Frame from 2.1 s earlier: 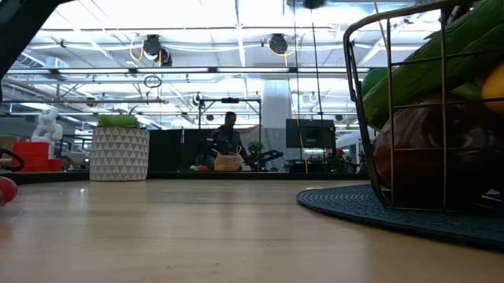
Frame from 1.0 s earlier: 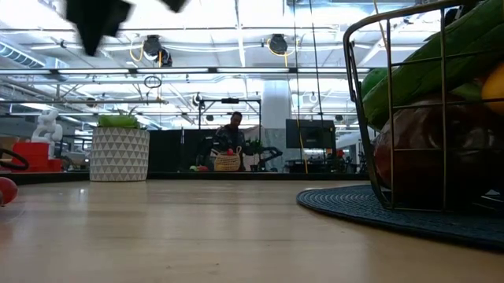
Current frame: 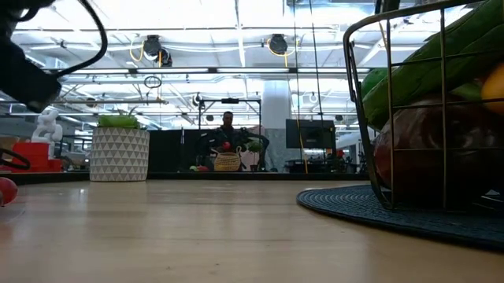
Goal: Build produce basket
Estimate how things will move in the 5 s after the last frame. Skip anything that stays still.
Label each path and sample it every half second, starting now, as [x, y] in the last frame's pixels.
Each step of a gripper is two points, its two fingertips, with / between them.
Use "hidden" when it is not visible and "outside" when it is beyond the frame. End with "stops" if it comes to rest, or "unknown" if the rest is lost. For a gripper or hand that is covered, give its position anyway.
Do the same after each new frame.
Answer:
bunch of red grapes: [2, 191] [8, 187] [12, 185] [23, 185] [70, 186] [76, 186] [81, 186] [90, 187] [117, 188] [129, 169] [155, 140]
robot's left gripper: outside outside outside outside [23, 168]/outside [29, 181]/outside outside [26, 213]/outside [84, 199]/[84, 199] [118, 135]/[118, 135] [152, 90]/[152, 90]

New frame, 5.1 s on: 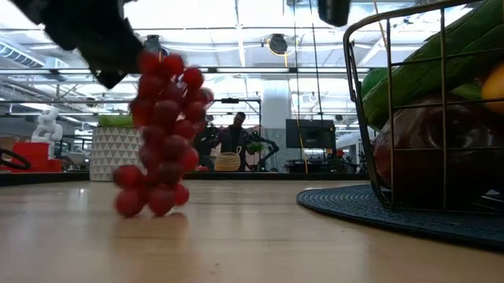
bunch of red grapes: [161, 134] [220, 47] [239, 33] [249, 21] [249, 20] [246, 25] hidden hidden hidden hidden hidden
robot's left gripper: [159, 77]/[159, 77] [208, 9]/[208, 9] outside outside outside outside outside outside outside stops

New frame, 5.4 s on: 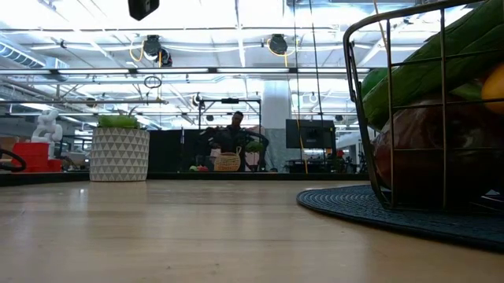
bunch of red grapes: hidden hidden [319, 1] hidden [337, 3] hidden hidden hidden hidden hidden hidden
robot's left gripper: outside outside outside outside outside outside outside outside outside [199, 2]/outside [204, 13]/outside

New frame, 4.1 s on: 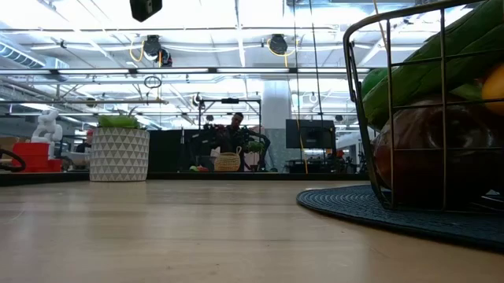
robot's left gripper: outside [200, 4]/outside [205, 15]/outside outside outside outside outside [196, 33]/[196, 30] [196, 35]/[196, 34] [196, 36]/[196, 35] [192, 42]/[192, 42]
robot's right gripper: outside outside outside outside outside outside outside [400, 28]/[400, 28] [414, 35]/[414, 35] [416, 35]/[416, 35] [406, 51]/[406, 51]

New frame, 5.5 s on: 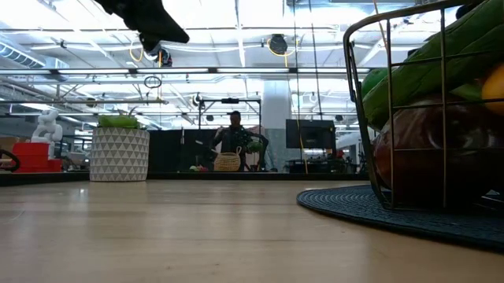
robot's left gripper: [189, 41]/[189, 40] [191, 31]/[191, 31] [185, 34]/[185, 34] [161, 62]/[161, 62] [143, 76]/[143, 76] [138, 90]/[138, 90] [130, 92]/[130, 92] [122, 71]/[122, 71] [120, 66]/[120, 66] stops
robot's right gripper: [407, 66]/[407, 66] [398, 72]/[398, 72] [395, 60]/[395, 60] stops

